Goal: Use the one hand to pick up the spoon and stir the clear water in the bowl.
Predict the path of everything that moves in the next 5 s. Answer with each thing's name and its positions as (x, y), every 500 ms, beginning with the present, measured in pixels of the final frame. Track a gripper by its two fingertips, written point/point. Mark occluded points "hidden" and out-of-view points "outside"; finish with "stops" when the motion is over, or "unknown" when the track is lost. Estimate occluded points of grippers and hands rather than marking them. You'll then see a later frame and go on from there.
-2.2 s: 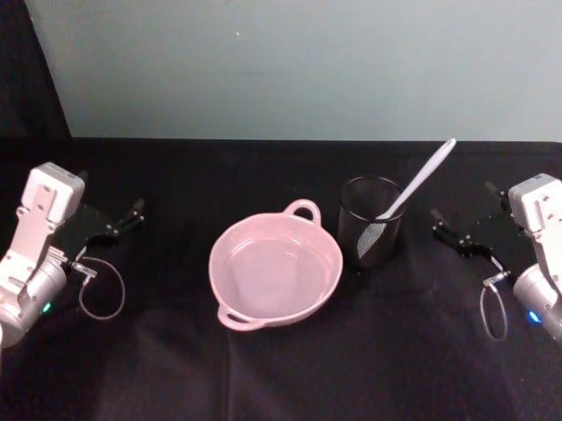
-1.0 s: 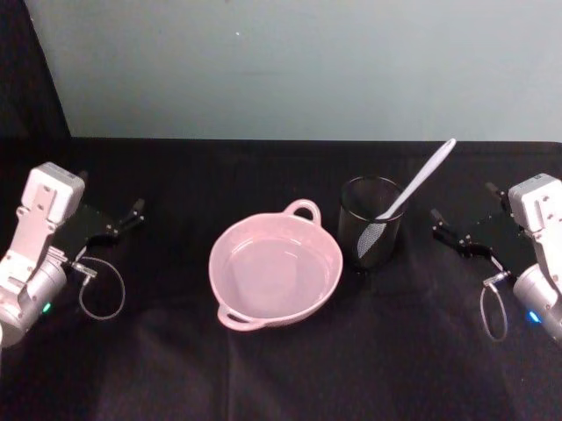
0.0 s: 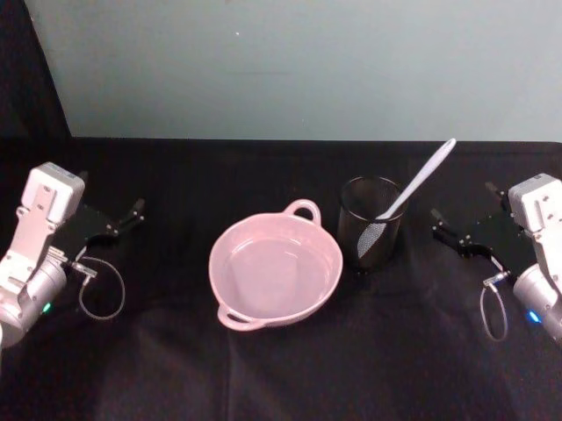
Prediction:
white silicone spoon: (404, 197) (404, 197) (404, 197) (404, 197) (404, 197) (404, 197) (404, 197) (403, 198) (402, 199) (399, 198) (396, 189)
robot's right gripper: (434, 216)/(485, 189) (437, 220)/(490, 194) (433, 213)/(478, 202) (427, 183)/(465, 188) (407, 170)/(447, 179) (400, 162)/(443, 170) (400, 158)/(441, 166) (404, 158)/(437, 165) (414, 161)/(428, 164) (420, 163)/(425, 164) (405, 150)/(412, 149)

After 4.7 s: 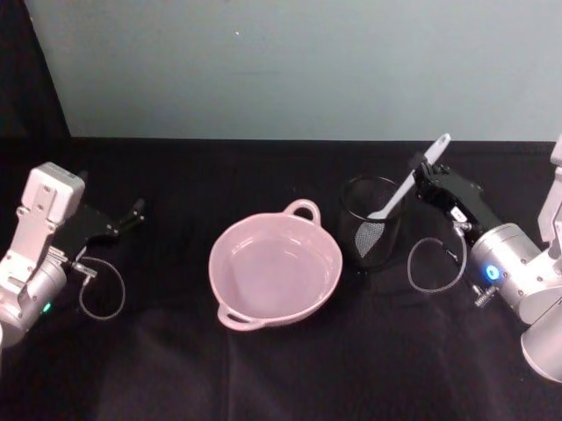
white silicone spoon: (398, 196) (394, 183) (395, 150) (388, 122) (342, 136) (300, 160) (245, 218) (248, 216) (248, 214) (252, 201) (253, 205)
robot's right gripper: (415, 158)/(421, 159) (402, 146)/(409, 145) (403, 118)/(410, 116) (388, 68)/(395, 65) (335, 70)/(342, 66) (296, 117)/(302, 114) (233, 178)/(239, 174) (237, 175)/(243, 171) (238, 174)/(244, 169) (238, 161)/(244, 156) (239, 168)/(245, 163)

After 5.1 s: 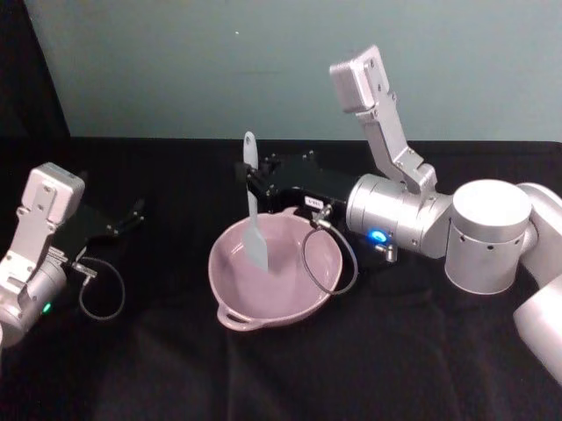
white silicone spoon: (253, 207) (249, 212) (262, 219) (267, 220) (259, 212) (256, 209) (272, 221) (254, 230) (240, 220) (267, 206) (280, 211)
robot's right gripper: (239, 171)/(245, 166) (235, 177)/(240, 172) (254, 179)/(259, 174) (236, 200)/(241, 194) (217, 190)/(222, 184) (246, 174)/(252, 168) (272, 184)/(277, 178) (237, 203)/(242, 197) (219, 189)/(224, 183) (258, 170)/(264, 165) (274, 188)/(280, 183)

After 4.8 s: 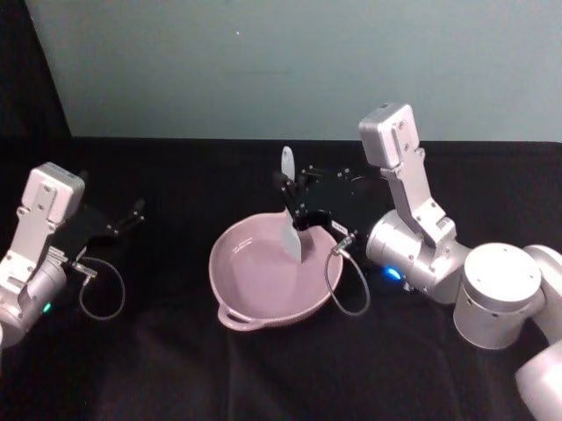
white silicone spoon: (290, 208) (266, 216) (243, 223) (269, 214) (266, 223) (248, 226) (264, 218) (283, 222) (260, 234) (254, 237) (272, 234)
robot's right gripper: (278, 179)/(284, 174) (250, 203)/(256, 198) (225, 192)/(231, 187) (259, 176)/(265, 172) (264, 196)/(270, 191) (222, 199)/(228, 193) (241, 179)/(247, 174) (272, 186)/(278, 181) (238, 204)/(244, 199) (218, 196)/(224, 191) (249, 186)/(255, 181)

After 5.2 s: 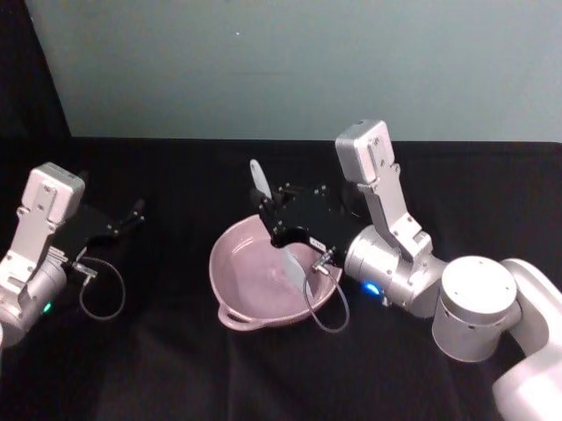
white silicone spoon: (279, 232) (270, 227) (260, 221) (256, 217) (256, 214) (276, 167) (326, 131) (376, 127) (414, 133) (410, 138) (405, 146)
robot's right gripper: (254, 196)/(260, 191) (219, 206)/(225, 201) (216, 188)/(222, 183) (246, 178)/(252, 174) (234, 183)/(240, 178) (253, 119)/(260, 115) (308, 79)/(316, 75) (396, 76)/(404, 74) (423, 84)/(431, 83) (416, 87)/(423, 86) (412, 99)/(420, 98)

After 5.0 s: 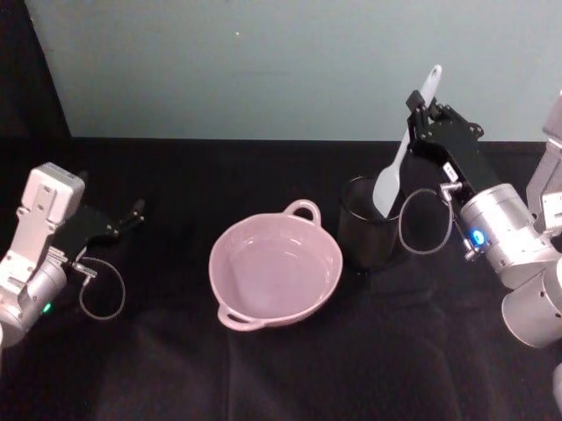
white silicone spoon: (405, 146) (401, 162) (398, 175) (398, 183) (398, 187) (399, 190) (400, 193) (398, 191) (396, 188) stops
robot's right gripper: (412, 99)/(420, 98) (411, 116)/(417, 116) (406, 131)/(413, 130) (407, 139)/(413, 138) (408, 147)/(415, 146) (408, 149)/(415, 149) (398, 147)/(421, 146) (387, 149)/(432, 147) (378, 146)/(427, 141) (394, 155)/(445, 154) (435, 198)/(492, 194)

